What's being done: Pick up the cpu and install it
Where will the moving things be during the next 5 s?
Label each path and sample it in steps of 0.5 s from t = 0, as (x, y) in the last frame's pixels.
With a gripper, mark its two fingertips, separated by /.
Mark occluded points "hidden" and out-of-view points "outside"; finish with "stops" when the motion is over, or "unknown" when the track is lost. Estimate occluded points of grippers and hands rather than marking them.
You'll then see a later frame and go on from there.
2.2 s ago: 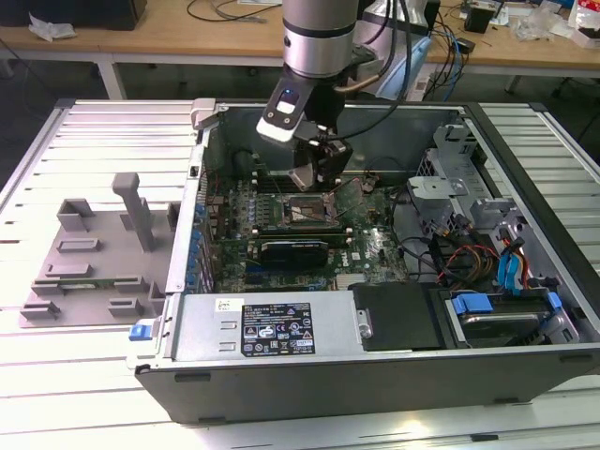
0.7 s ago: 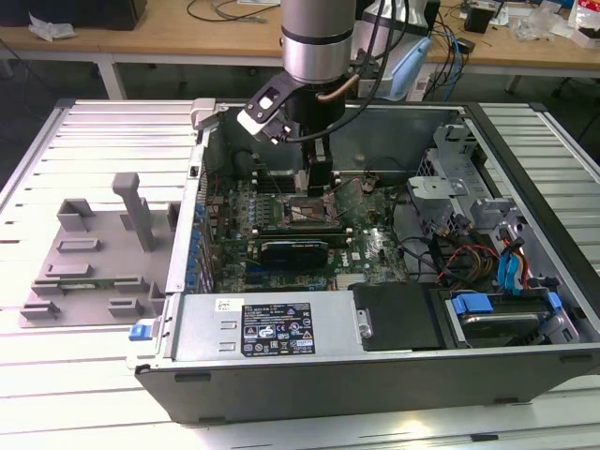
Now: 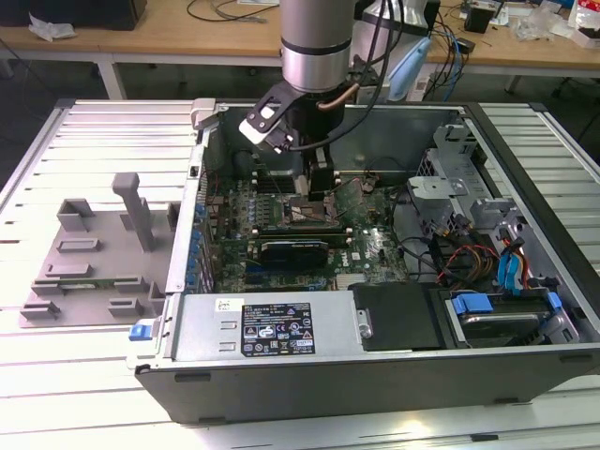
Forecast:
square silver CPU: (309, 187) (309, 190) (308, 191) (308, 194) (307, 196) (307, 199) (307, 202) stops
gripper: (314, 201)/(309, 180) (313, 204)/(310, 184) (313, 206)/(309, 185) (312, 205)/(308, 185) (311, 210)/(308, 190) (311, 213)/(307, 193) (310, 216)/(307, 196) (310, 218)/(306, 199) stops

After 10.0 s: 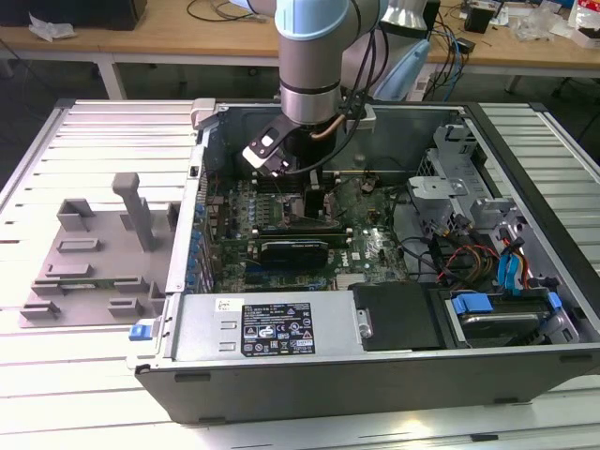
gripper: (310, 218)/(306, 196) (309, 211)/(308, 205) (308, 208)/(308, 208) (307, 206)/(307, 206) (305, 207)/(305, 207) (304, 208)/(304, 208) (304, 209)/(304, 208) (305, 205)/(305, 205) (306, 194)/(306, 194) stops

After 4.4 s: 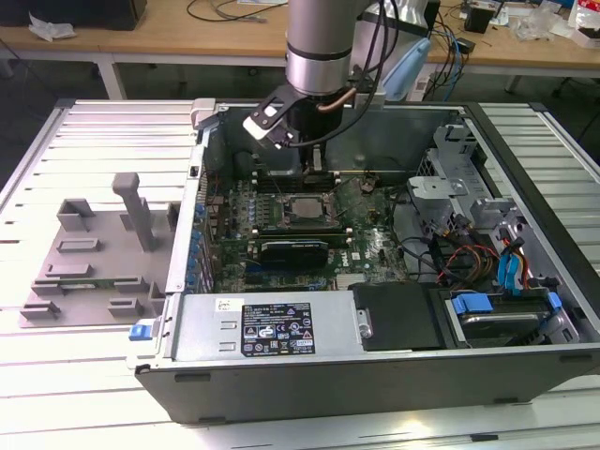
gripper: (307, 191)/(307, 191) (309, 191)/(309, 190) (309, 191)/(309, 190) (309, 191)/(309, 190) (309, 186)/(309, 185) (309, 184)/(309, 184) (327, 184)/(327, 183) (328, 181)/(328, 181) (336, 181)/(336, 181) (348, 181)/(348, 181) (362, 181)/(362, 181)

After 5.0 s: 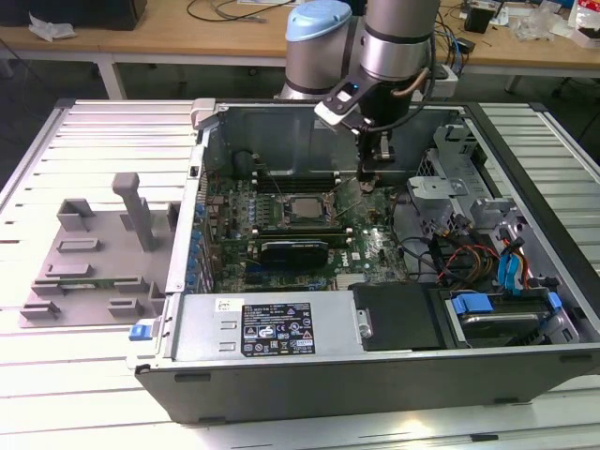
metal CPU socket retention frame: (346, 197) (346, 197) (345, 197) (342, 196) (339, 195) (336, 195) (333, 194) (322, 198) (307, 208) stops
gripper: (362, 181)/(362, 181) (373, 186)/(373, 186) (372, 190)/(372, 190) (369, 192)/(369, 192) (364, 192)/(364, 192) (357, 192)/(356, 192) (350, 192)/(350, 192) (341, 192)/(341, 191) (333, 192)/(333, 191) stops

